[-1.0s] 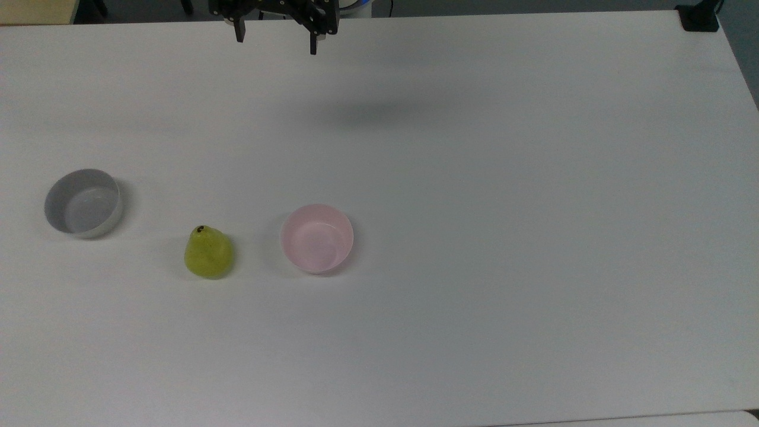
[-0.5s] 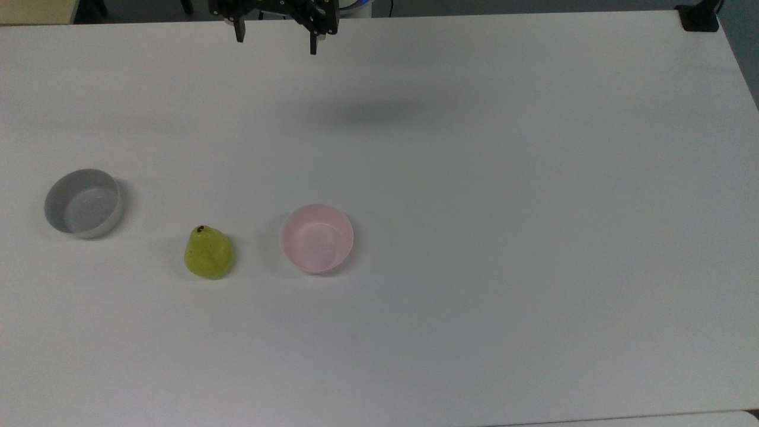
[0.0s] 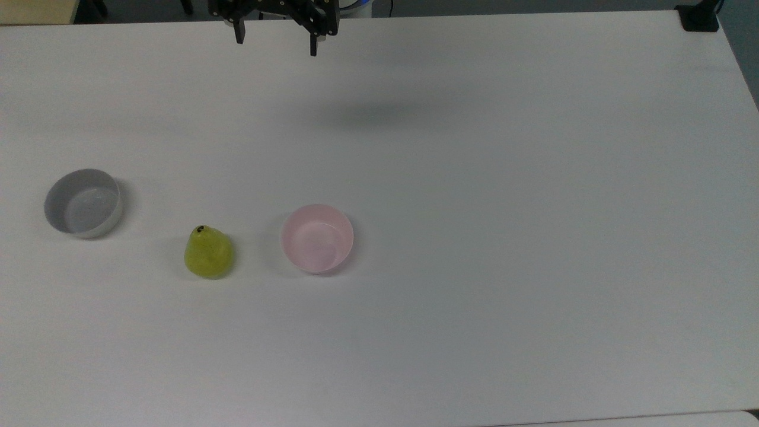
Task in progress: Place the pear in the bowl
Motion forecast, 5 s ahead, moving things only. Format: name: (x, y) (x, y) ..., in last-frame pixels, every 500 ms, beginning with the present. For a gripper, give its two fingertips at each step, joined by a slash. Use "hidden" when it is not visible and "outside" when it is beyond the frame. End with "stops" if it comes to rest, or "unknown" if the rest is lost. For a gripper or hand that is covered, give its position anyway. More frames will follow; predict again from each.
green pear: (209, 253) (209, 253) (209, 253) (209, 253) (209, 253) (209, 253) (207, 254) (198, 257) (190, 253) (212, 231) (272, 210)
gripper: (244, 39)/(310, 50) (240, 53)/(307, 55) (206, 91)/(273, 95) (172, 170)/(234, 176) (170, 214)/(229, 220) (168, 237)/(224, 243) (172, 245)/(225, 251) (178, 249)/(219, 253) (162, 246)/(206, 251) (159, 219)/(208, 225) (256, 200)/(304, 198)

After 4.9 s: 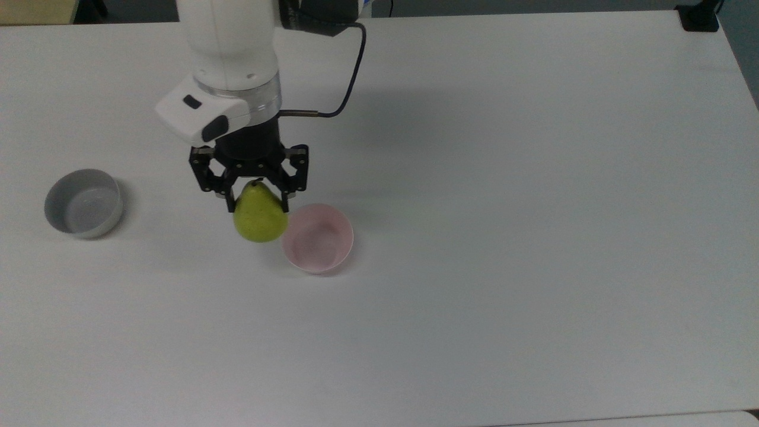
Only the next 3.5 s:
green pear: (260, 212) (310, 202) (318, 219) (319, 230) (313, 238) stops
gripper: (231, 208)/(279, 208) (296, 196)/(341, 193) (294, 210)/(337, 208) (295, 226)/(336, 223) (287, 224)/(343, 220) (283, 217)/(341, 216) (283, 105)/(349, 107) (260, 23)/(329, 29)

